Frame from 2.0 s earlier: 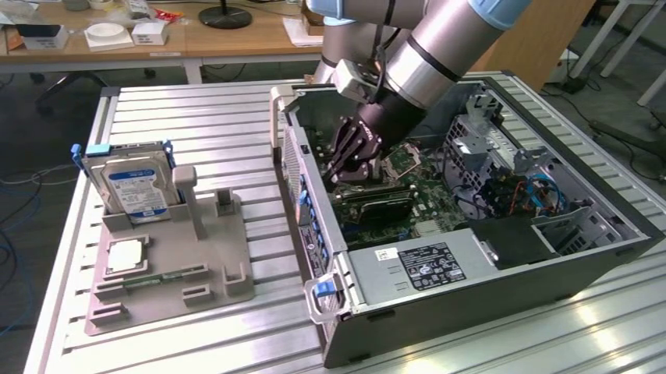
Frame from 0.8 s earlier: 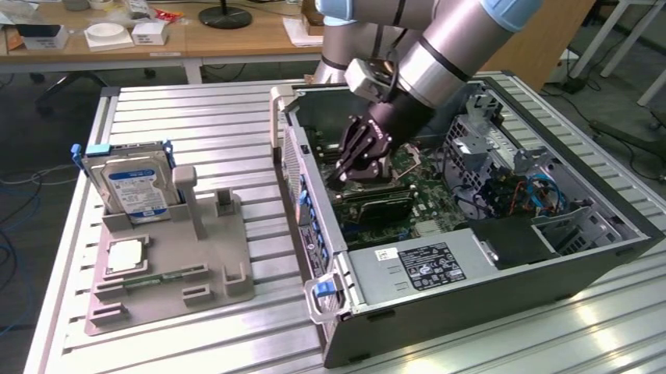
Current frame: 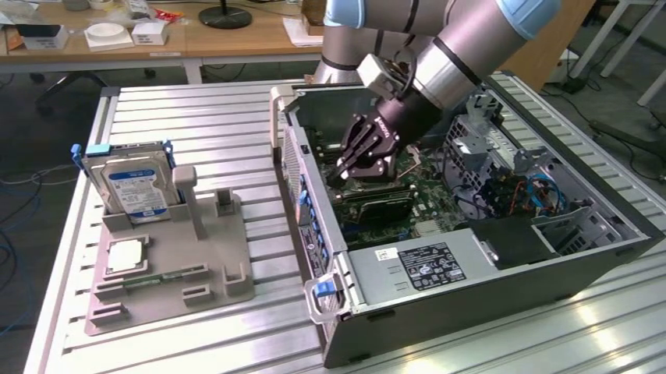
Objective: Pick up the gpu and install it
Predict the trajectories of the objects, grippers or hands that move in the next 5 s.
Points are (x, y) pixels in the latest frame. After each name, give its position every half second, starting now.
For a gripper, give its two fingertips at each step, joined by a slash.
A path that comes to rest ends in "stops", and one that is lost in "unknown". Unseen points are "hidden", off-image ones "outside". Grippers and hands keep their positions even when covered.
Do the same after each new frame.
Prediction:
gripper: (332, 187)/(332, 187) (332, 192)/(332, 192) (329, 194)/(329, 194) (327, 197)/(327, 197) (327, 199)/(327, 199) (328, 195)/(328, 196) (327, 194)/(327, 194) (327, 196)/(327, 196) (325, 198)/(325, 198) (325, 199)/(325, 199) (330, 198)/(330, 198)

